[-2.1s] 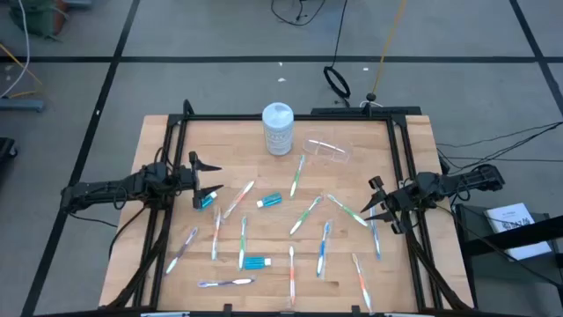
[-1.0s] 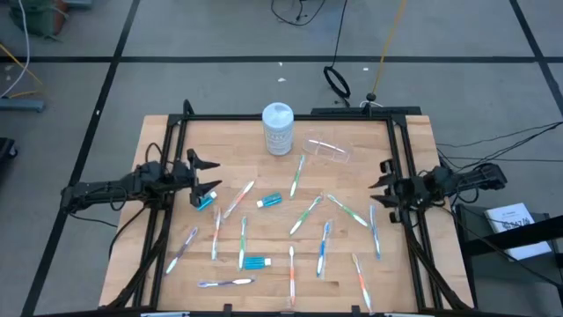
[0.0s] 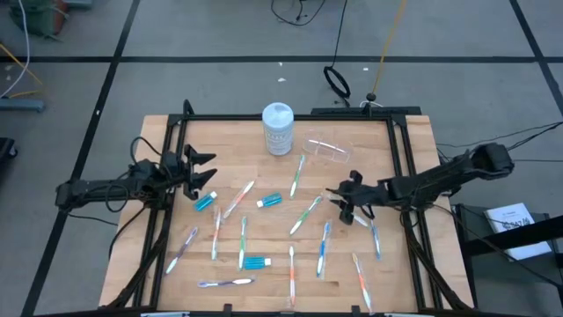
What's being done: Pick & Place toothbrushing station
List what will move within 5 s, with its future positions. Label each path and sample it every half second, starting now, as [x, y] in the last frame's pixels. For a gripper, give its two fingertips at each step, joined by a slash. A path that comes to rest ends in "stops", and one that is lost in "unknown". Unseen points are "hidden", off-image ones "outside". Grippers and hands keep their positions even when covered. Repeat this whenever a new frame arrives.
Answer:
green toothbrush: [347, 210] [347, 210] [345, 200] [343, 168] [344, 133] [344, 129] [344, 136] stops
robot's left gripper: [217, 156]/[218, 170] [222, 159]/[223, 172] [224, 160]/[225, 173] [224, 160]/[225, 173] [224, 160]/[225, 172] [222, 155]/[225, 167] [223, 156]/[225, 168] [223, 157]/[225, 168] [225, 165]/[223, 175] [235, 167]/[238, 178] [238, 193]/[234, 209]
robot's right gripper: [331, 200]/[333, 193] [330, 202]/[333, 194] [327, 195]/[328, 193] [322, 155]/[323, 155] [340, 114]/[340, 114] [338, 111]/[339, 110] [341, 120]/[342, 119] [347, 131]/[352, 128] [347, 142]/[354, 136] [331, 161]/[337, 154] [331, 163]/[337, 155]

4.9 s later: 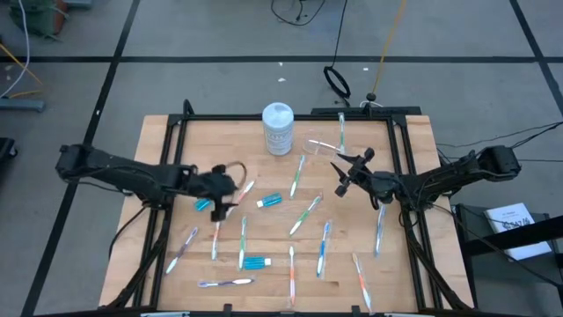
orange toothbrush: [238, 200] [238, 200] [238, 200] [238, 200] [237, 200] hidden [303, 149] [307, 144] [306, 144] [309, 146] [313, 147]
robot's left gripper: [238, 190]/[238, 205] [235, 195]/[222, 197] [242, 209]/[229, 206] [238, 211]/[231, 211] [246, 208]/[246, 208] [299, 167]/[299, 167] [311, 137]/[311, 137] [313, 131]/[313, 132] [309, 130]/[311, 131] [306, 134]/[312, 140] [289, 145]/[295, 157]

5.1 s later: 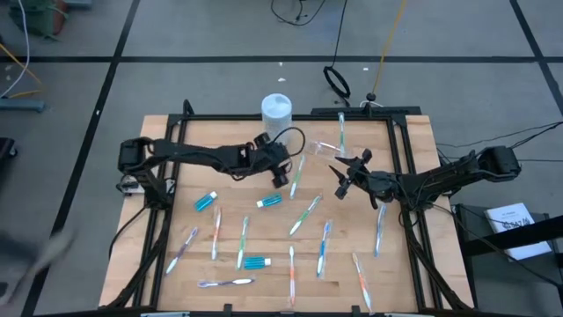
small blue mouthwash bottle: [269, 201] [271, 201] [273, 202] [276, 201] [286, 201] [296, 202] [299, 201] [306, 198] [316, 184] [336, 148] [333, 138]
robot's left gripper: [283, 153]/[288, 164] [262, 195]/[264, 204] [261, 201]/[262, 209] [266, 201]/[267, 207] [279, 196]/[278, 201] [294, 198]/[290, 199] [297, 195]/[294, 194] [299, 194]/[293, 195] [283, 179]/[279, 187] [254, 156]/[255, 168] [247, 148]/[249, 161]
robot's right gripper: [330, 166]/[335, 158] [330, 167]/[335, 160] [329, 167]/[335, 160] [322, 183]/[325, 173] [304, 206]/[304, 193] [294, 205]/[296, 195] [293, 203]/[295, 195] [295, 201]/[295, 196] [313, 188]/[314, 183] [330, 144]/[334, 141] [326, 134]/[331, 132]

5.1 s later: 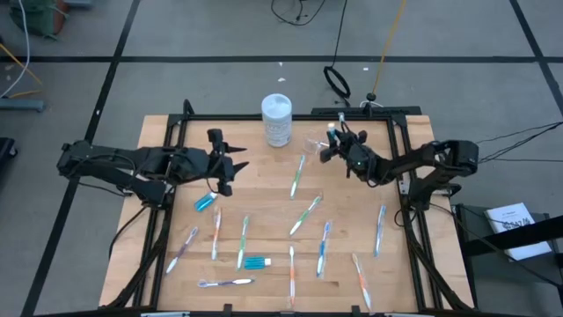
blue toothbrush: [380, 231] [380, 231] [380, 231] [380, 231] [380, 231] [380, 231] [380, 230] [379, 229] [381, 229] [364, 220] [351, 176]
robot's left gripper: [247, 148]/[249, 161] [246, 147]/[247, 159] [246, 147]/[248, 159] [245, 147]/[247, 160] [242, 150]/[245, 162] [237, 159]/[239, 171] [237, 160]/[240, 172] [241, 163]/[242, 175] stops
robot's right gripper: [328, 132]/[332, 130] [329, 135]/[333, 133] [330, 132]/[337, 128] [327, 134]/[333, 130] [330, 131]/[337, 126] [333, 167]/[337, 160] [358, 233]/[363, 230] [378, 229]/[386, 227] [378, 221]/[383, 219] [366, 216]/[367, 215] [338, 168]/[339, 168]

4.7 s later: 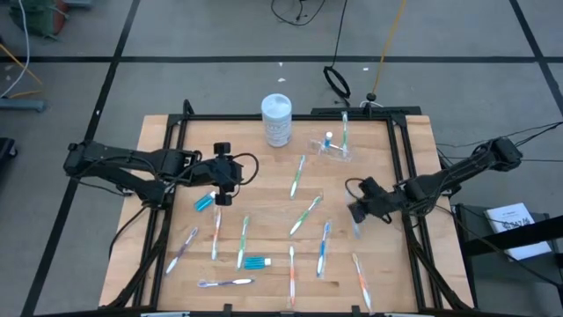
blue toothbrush: [352, 214] [351, 150] [358, 137] [358, 142] [353, 140] stops
small blue mouthwash bottle: [327, 141] [327, 141] [328, 142] [336, 145] stops
robot's left gripper: [243, 166]/[244, 178] [244, 166]/[245, 178] [244, 166]/[245, 178] [246, 165]/[247, 177] [249, 165]/[251, 176] [248, 165]/[252, 176] [258, 177]/[262, 188] [268, 194]/[270, 204] [258, 212]/[258, 223] [264, 249]/[261, 260] [259, 260]/[256, 272]
robot's right gripper: [348, 205]/[348, 205] [346, 144]/[346, 144] [357, 133]/[358, 133] [356, 145]/[358, 144] [355, 139]/[363, 135] [347, 141]/[354, 136] [348, 139]/[355, 134] [343, 147]/[347, 141] [334, 182]/[334, 171] [333, 181]/[333, 169] [337, 177]/[337, 164]

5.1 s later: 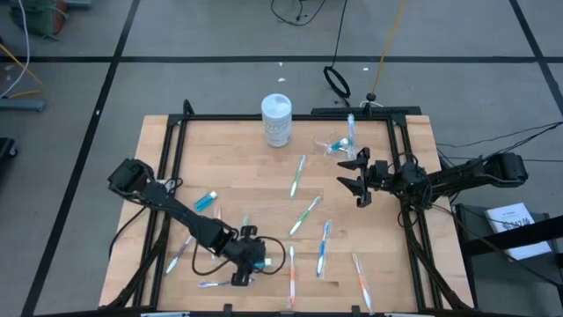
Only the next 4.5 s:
small blue mouthwash bottle: [256, 262] [257, 263] [260, 261] [295, 217] [310, 181] [312, 172] [317, 169] [323, 166] [328, 164] [328, 164]
robot's left gripper: [260, 257]/[258, 269] [257, 254]/[254, 270] [261, 254]/[260, 263] [297, 209]/[299, 219] [315, 170]/[318, 182] [316, 167]/[318, 179] [316, 167]/[318, 179] [316, 167]/[318, 179] [307, 176]/[309, 187] [302, 180]/[303, 190]
robot's right gripper: [337, 177]/[337, 164] [338, 177]/[338, 164] [338, 178]/[338, 166] [326, 189]/[326, 176] [329, 176]/[329, 164] [321, 172]/[322, 161] [314, 170]/[315, 162] [313, 169]/[314, 164] [308, 178]/[310, 172] [330, 172]/[335, 165]

